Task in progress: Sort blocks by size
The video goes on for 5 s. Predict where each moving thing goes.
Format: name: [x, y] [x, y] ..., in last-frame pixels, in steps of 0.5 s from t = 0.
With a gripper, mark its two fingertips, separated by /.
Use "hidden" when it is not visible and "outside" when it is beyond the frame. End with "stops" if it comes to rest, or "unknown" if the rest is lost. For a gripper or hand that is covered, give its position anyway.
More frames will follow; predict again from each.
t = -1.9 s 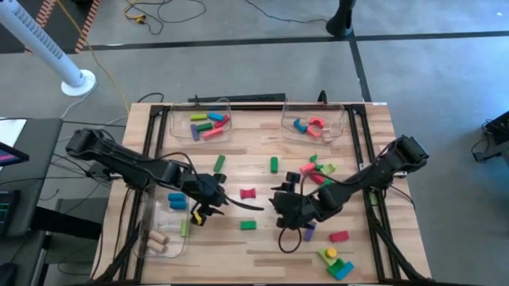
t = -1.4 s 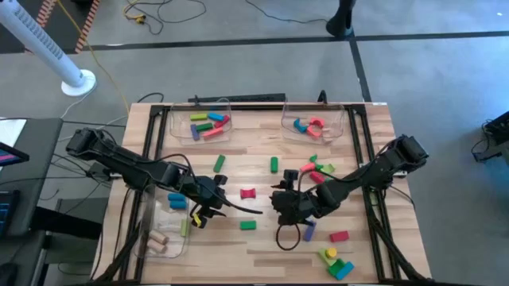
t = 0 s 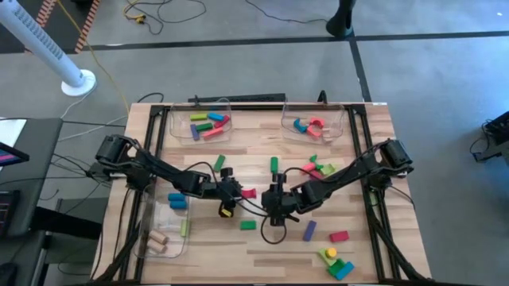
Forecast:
red arch block: [248, 193] [248, 193] [249, 194] [248, 195] [244, 193] [241, 195] [239, 196] [238, 196] [237, 198] stops
robot's left gripper: [243, 188]/[243, 198] [245, 189]/[245, 200] [245, 191]/[245, 198] [245, 193]/[244, 200] [242, 191]/[240, 198] [240, 193]/[237, 200] [238, 194]/[234, 200] [238, 195]/[234, 201] [237, 196]/[233, 202] [235, 198]/[231, 204] [234, 199]/[230, 205]
robot's right gripper: [264, 203]/[265, 193] [264, 203]/[265, 193] [265, 206]/[266, 195] [266, 207]/[266, 196] [259, 202]/[259, 193] [254, 198]/[255, 187] [246, 204]/[246, 192] [245, 203]/[245, 191] [247, 206]/[247, 194] [245, 209]/[244, 197] [241, 209]/[241, 196]

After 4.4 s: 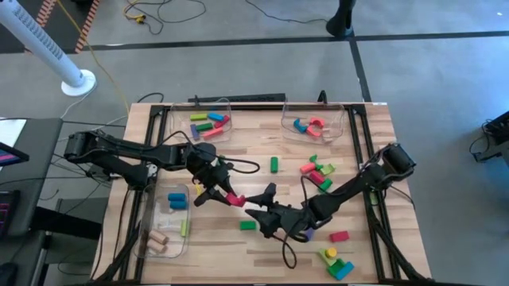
red arch block: [235, 199] [234, 200] [234, 200] [235, 201] [235, 202] [235, 203] [237, 203] [248, 195] [267, 166] hidden hidden
robot's left gripper: [235, 198]/[231, 204] [234, 199]/[230, 205] [234, 199]/[230, 205] [234, 200]/[230, 206] [234, 201]/[229, 207] [234, 201]/[230, 207] [236, 198]/[230, 207] [233, 187]/[227, 196] [226, 189]/[221, 199] [226, 203]/[220, 214] [229, 209]/[223, 220]
robot's right gripper: [246, 209]/[246, 197] [242, 209]/[242, 197] [238, 210]/[237, 196] [238, 209]/[236, 197] [238, 209]/[237, 198] [238, 208]/[237, 199] [240, 207]/[239, 198] [250, 200]/[250, 191] [268, 174]/[270, 165] [289, 143]/[293, 135] [304, 129]/[309, 123]

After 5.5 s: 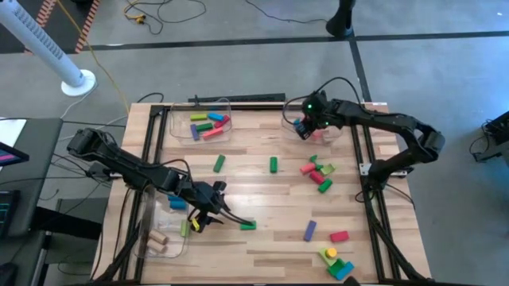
robot's left gripper: [230, 212]/[224, 223] [230, 211]/[224, 222] [231, 208]/[226, 219] [233, 200]/[229, 212] [234, 200]/[230, 212] [235, 200]/[232, 212] [234, 208]/[230, 220] [237, 211]/[232, 223] [239, 222]/[235, 233] [245, 219]/[242, 230] [246, 216]/[245, 227]
robot's right gripper: [303, 126]/[309, 121] [304, 126]/[310, 121] [304, 128]/[312, 122] [300, 124]/[308, 117] [294, 137]/[300, 127] [296, 178]/[297, 165] [298, 204]/[297, 190] [304, 215]/[304, 201] stops

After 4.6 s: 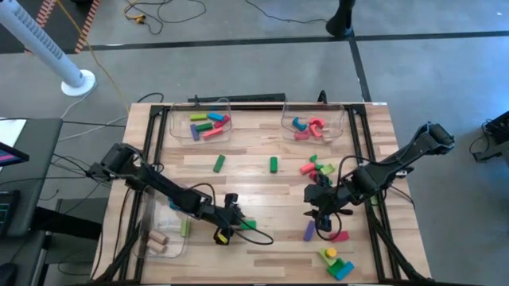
green rectangular block: [248, 225] [250, 225] [251, 225] [251, 225] [252, 226] [251, 220] [243, 208] [233, 201] stops
robot's left gripper: [245, 219]/[243, 230] [246, 215]/[245, 226] [246, 219]/[245, 227] [249, 219]/[245, 230] [249, 222]/[245, 230] [248, 221]/[246, 227] [238, 199]/[236, 206] [228, 194]/[225, 201] [227, 196]/[224, 203] stops
robot's right gripper: [305, 216]/[305, 202] [303, 214]/[303, 201] [302, 213]/[303, 200] [301, 213]/[302, 199] [301, 212]/[302, 199] [300, 213]/[300, 199] [286, 220]/[284, 205] [257, 210]/[256, 197] [242, 206]/[240, 196] [239, 205]/[237, 195] [235, 204]/[234, 197]

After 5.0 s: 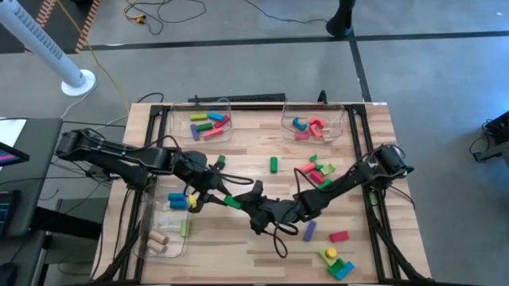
green rectangular block: [233, 202] [233, 202] [233, 197] [232, 186] [231, 183] [231, 183] [220, 160] [203, 128] [201, 127] [202, 129] [203, 131]
robot's left gripper: [230, 198]/[227, 205] [230, 198]/[227, 205] [232, 193]/[227, 203] [231, 179]/[229, 189] [230, 178]/[229, 183] [229, 179]/[229, 183] [217, 156]/[218, 160] [196, 124]/[197, 127] [193, 129]/[194, 131] [190, 123]/[193, 129] [190, 115]/[194, 122]
robot's right gripper: [235, 204]/[234, 197] [235, 202]/[234, 198] [235, 198]/[235, 193] [233, 187]/[235, 182] [232, 184]/[234, 179] [232, 183]/[234, 177] [239, 176]/[244, 166] [246, 187]/[251, 177] [249, 195]/[253, 185] stops

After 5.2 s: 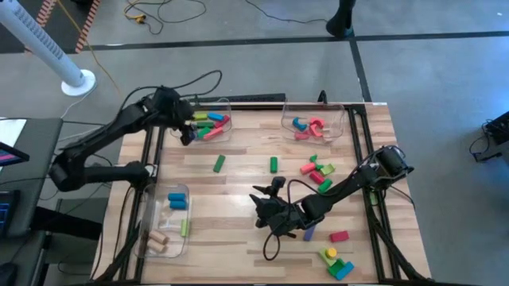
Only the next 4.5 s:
dark red cylinder block: [317, 176] hidden hidden hidden hidden hidden [292, 190] [283, 195] [267, 203] [255, 210]
robot's left gripper: [196, 119]/[199, 128] [210, 154]/[210, 164] [226, 185]/[222, 195] [236, 199]/[232, 209] [238, 203]/[233, 213] [239, 203]/[234, 213] [242, 197]/[238, 208] [248, 194]/[244, 204] [255, 203]/[250, 211] [255, 205]/[249, 213]
robot's right gripper: [251, 195]/[254, 186] [273, 184]/[278, 175] [310, 180]/[316, 172] [315, 178]/[321, 171] [314, 180]/[321, 173] [314, 184]/[320, 177] [303, 190]/[307, 184] [277, 203]/[279, 196] [260, 219]/[261, 211] [254, 218]/[255, 210]

